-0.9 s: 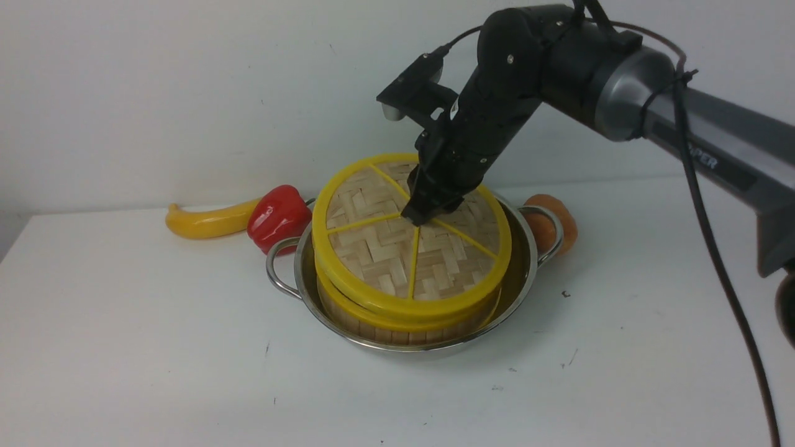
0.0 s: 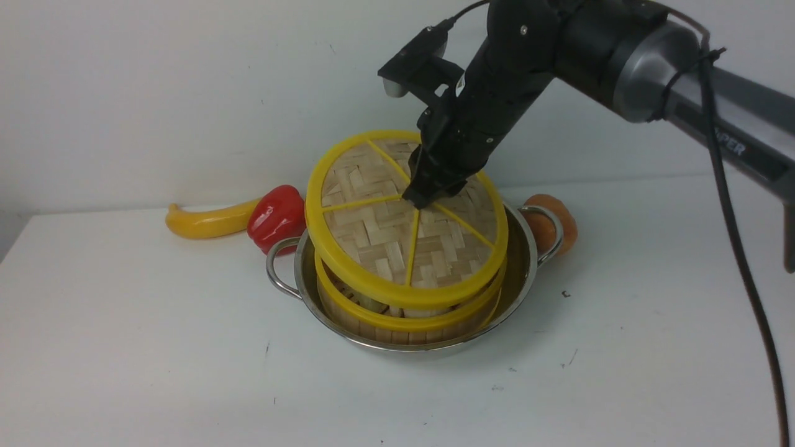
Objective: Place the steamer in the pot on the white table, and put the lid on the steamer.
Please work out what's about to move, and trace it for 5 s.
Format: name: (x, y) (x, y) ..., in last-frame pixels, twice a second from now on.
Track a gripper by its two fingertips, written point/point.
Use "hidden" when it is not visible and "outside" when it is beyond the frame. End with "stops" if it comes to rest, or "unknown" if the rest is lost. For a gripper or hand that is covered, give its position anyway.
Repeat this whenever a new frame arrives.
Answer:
yellow-rimmed bamboo steamer lid: (407, 217) (410, 226) (414, 247) stops
robot's right gripper: (416, 202)/(423, 194) (416, 204)/(423, 195) (417, 229)/(424, 221) (412, 228)/(419, 220) (409, 224)/(416, 215) (406, 228)/(412, 219) (399, 226)/(410, 213) (394, 127)/(426, 89) (322, 16)/(363, 4) (507, 77)/(551, 50) outside

